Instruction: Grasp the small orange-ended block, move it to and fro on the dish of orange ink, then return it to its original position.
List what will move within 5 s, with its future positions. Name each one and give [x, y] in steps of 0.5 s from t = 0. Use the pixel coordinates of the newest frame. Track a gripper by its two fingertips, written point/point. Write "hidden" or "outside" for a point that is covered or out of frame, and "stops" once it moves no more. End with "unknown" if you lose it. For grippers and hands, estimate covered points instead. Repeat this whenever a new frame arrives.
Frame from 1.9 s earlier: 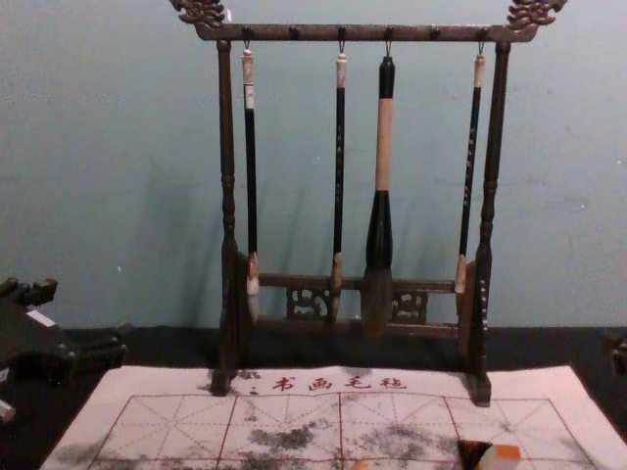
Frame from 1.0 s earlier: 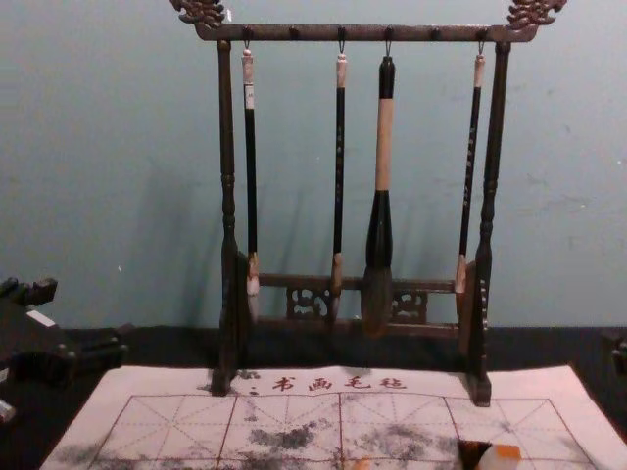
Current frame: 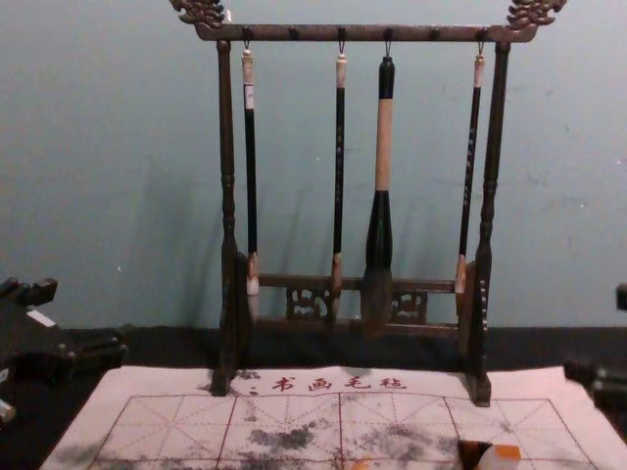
robot's right gripper: [569, 359]/[621, 293] outside/[570, 376] outside/[518, 403] outside/[497, 392] outside/[493, 401] outside/[497, 413] outside/[495, 411] outside/[492, 407] outside/[489, 414] [482, 467]/[487, 433] [487, 458]/[490, 442]

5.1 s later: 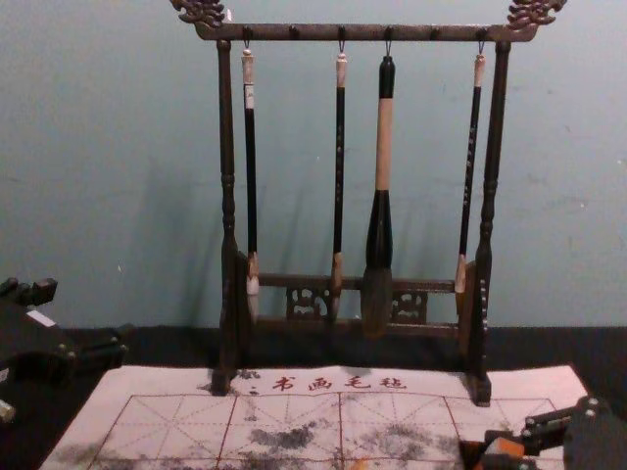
small orange-ended block: [496, 462] [494, 437] [475, 388] [418, 383] [355, 429] [342, 453] [345, 455] [356, 459] [368, 463] [356, 467] [337, 468]
robot's right gripper: [487, 458]/[490, 442] [491, 418]/[493, 403] [484, 352]/[487, 339] [392, 360]/[394, 347] [341, 406]/[344, 393] [326, 432]/[330, 419] [330, 434]/[334, 422] [339, 428]/[343, 416] [357, 446]/[360, 433] outside/[352, 458] outside/[321, 463]

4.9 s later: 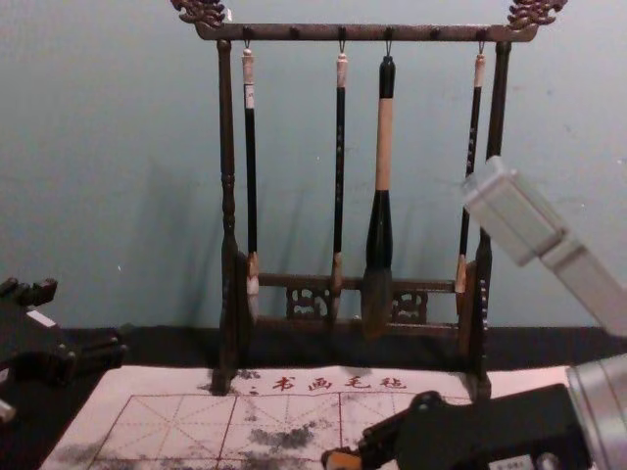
small orange-ended block: [341, 468] [321, 468] [331, 460] [347, 462] [363, 463] [353, 467] [330, 468] [324, 465] [334, 458] [353, 453] [366, 458]
robot's right gripper: outside/[327, 466] [304, 458]/[309, 445] [317, 442]/[322, 430] [337, 431]/[341, 420] [351, 445]/[355, 432] [343, 467]/[347, 453] [308, 468]/[312, 454] [304, 453]/[309, 440] [319, 438]/[324, 425] [342, 435]/[346, 423] [353, 440]/[357, 427]

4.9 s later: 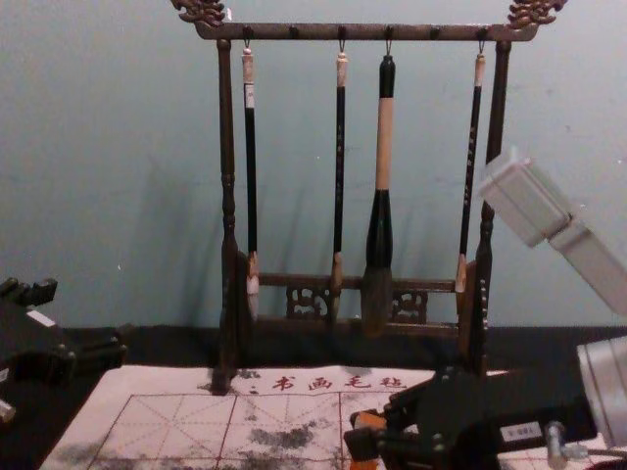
small orange-ended block: [365, 456] [367, 466] [358, 468] [331, 468] [332, 464] [346, 433] [360, 402] [415, 380] [485, 373] [502, 391] [500, 391]
robot's right gripper: [352, 439]/[356, 427] [352, 455]/[355, 441] outside/[344, 459] outside/[318, 456] [318, 448]/[322, 435] [329, 440]/[333, 428] [338, 397]/[343, 385] [404, 328]/[408, 317] [480, 352]/[484, 340] [494, 362]/[500, 351] [488, 369]/[496, 359]

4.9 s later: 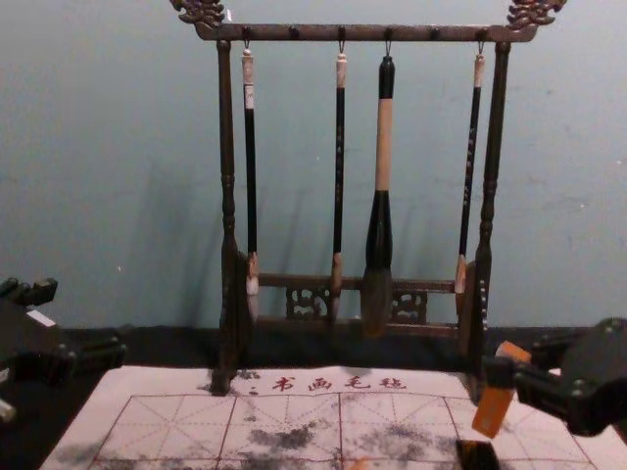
small orange-ended block: [501, 389] [500, 402] [499, 415] [498, 428] [496, 441] [496, 450] [495, 451] [490, 453] [486, 454] stops
robot's right gripper: [491, 364]/[498, 354] [481, 381]/[490, 372] [488, 390]/[497, 381] [490, 395]/[499, 386] [486, 415]/[496, 406] [487, 428]/[498, 419] [487, 419]/[498, 411] [478, 428]/[489, 421] [477, 430]/[488, 423] [459, 437]/[497, 413] [446, 447]/[512, 405]

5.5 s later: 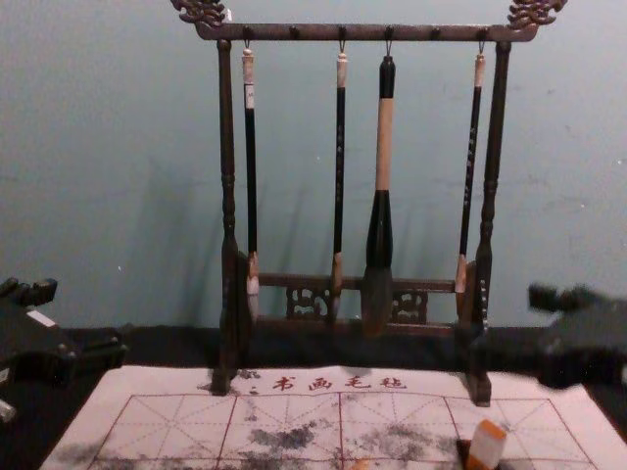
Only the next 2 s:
robot's right gripper: [464, 324]/[536, 285] [532, 343]/[613, 307] [534, 413]/[612, 375] [533, 409]/[611, 370] [534, 407]/[612, 369]

